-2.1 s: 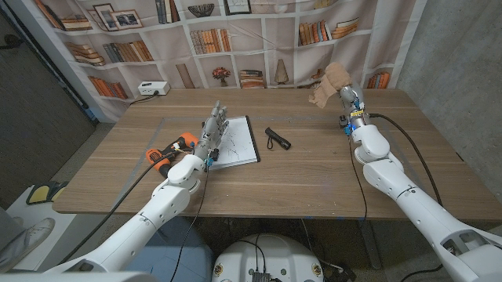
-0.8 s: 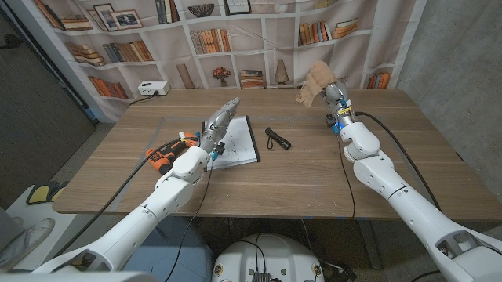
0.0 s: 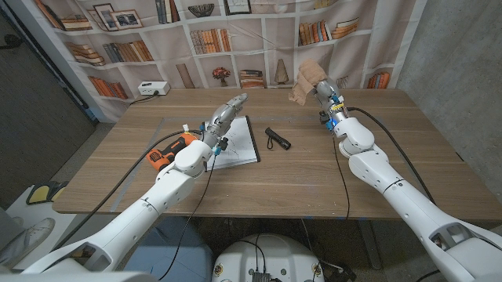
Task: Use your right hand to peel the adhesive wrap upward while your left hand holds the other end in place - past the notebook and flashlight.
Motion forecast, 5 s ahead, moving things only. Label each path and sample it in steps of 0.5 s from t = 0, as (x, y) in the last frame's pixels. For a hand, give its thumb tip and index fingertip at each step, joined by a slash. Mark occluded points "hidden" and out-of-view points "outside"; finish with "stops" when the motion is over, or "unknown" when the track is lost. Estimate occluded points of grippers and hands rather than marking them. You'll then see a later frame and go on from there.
tan adhesive bandage wrap: (307, 79) (303, 78) (299, 78) (296, 77) (293, 77) (290, 78) stops
left robot hand: (240, 105)/(246, 94) (248, 106)/(254, 95) (255, 105)/(261, 95) (261, 104)/(268, 95) (266, 102)/(272, 94) (270, 101)/(274, 94) (275, 104)/(278, 96) (279, 107)/(282, 97) (282, 109)/(284, 98) (284, 107)/(285, 98) (285, 104)/(285, 98)
right robot hand: (311, 82)/(307, 67) (307, 81)/(302, 66) (303, 80)/(299, 65) (300, 79)/(296, 64) (297, 79)/(292, 63) (294, 80)/(288, 65) (292, 82)/(286, 66) (291, 83)/(285, 68) stops

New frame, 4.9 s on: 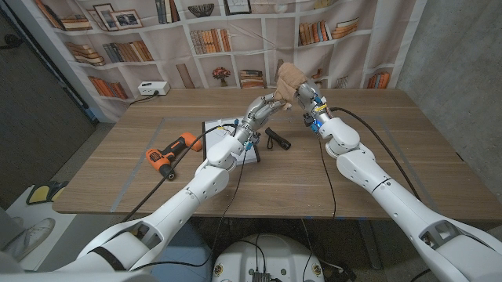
tan adhesive bandage wrap: (289, 81) (291, 82) (292, 82) (293, 81) (294, 81) (293, 82) (292, 82) (293, 82) (300, 82) (305, 80) (310, 78)
left robot hand: (285, 104)/(285, 98) (285, 104)/(284, 98) (285, 103)/(283, 98) (283, 103)/(281, 97) (279, 104)/(277, 98) (274, 105)/(272, 98) (269, 105)/(266, 99) (266, 106)/(263, 100) stops
right robot hand: (293, 85)/(286, 70) (294, 85)/(288, 71) (297, 85)/(291, 71) (300, 84)/(294, 70) (302, 83)/(298, 69) (304, 82)/(299, 68) (305, 82)/(301, 68) (310, 80)/(307, 66) (320, 77)/(318, 63) (329, 76)/(328, 59) (337, 74)/(338, 56)

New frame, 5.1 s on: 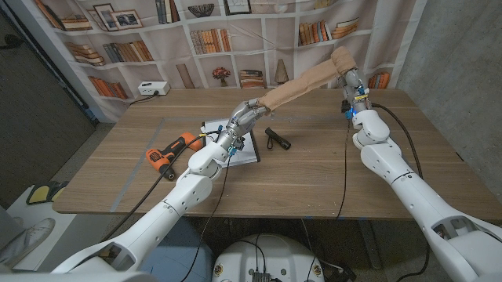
tan adhesive bandage wrap: (311, 78) (312, 78) (313, 78) (315, 78) (315, 79) (313, 81) (310, 82) (307, 84) (302, 85) (297, 87) (292, 89)
left robot hand: (267, 109)/(264, 103) (265, 110)/(263, 104) (264, 111)/(262, 105) (261, 113)/(259, 107) (258, 115)/(255, 109) (253, 117)/(250, 111) (248, 119)/(245, 113) (242, 122)/(239, 116) (235, 126)/(231, 119) (228, 129)/(224, 122) (222, 131)/(219, 124)
right robot hand: (339, 74)/(340, 56) (342, 74)/(344, 55) (345, 74)/(348, 54) (350, 74)/(354, 54) (352, 74)/(357, 54) (352, 74)/(357, 55) (350, 75)/(356, 55) (347, 75)/(355, 56) (345, 76)/(353, 56) (342, 76)/(351, 57) (338, 77)/(348, 58)

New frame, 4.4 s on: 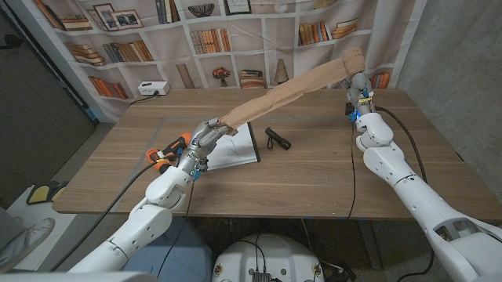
tan adhesive bandage wrap: (298, 86) (293, 88) (289, 90) (287, 91) (286, 93) (285, 94) (284, 95) (284, 97) (283, 98) (283, 100) (285, 103)
left robot hand: (229, 128)/(225, 121) (224, 131)/(220, 123) (218, 133)/(215, 125) (217, 135)/(214, 127) (216, 137)/(213, 130) (215, 140)/(213, 132) (214, 142)/(211, 134) (212, 145)/(208, 137) (210, 148)/(207, 140) (209, 151)/(206, 143) (208, 155)/(205, 147)
right robot hand: (343, 76)/(352, 56) (339, 77)/(349, 58) (335, 78)/(345, 59) (332, 77)/(342, 60) (331, 76)/(341, 61) (329, 75)/(339, 62) (328, 72)/(339, 62) stops

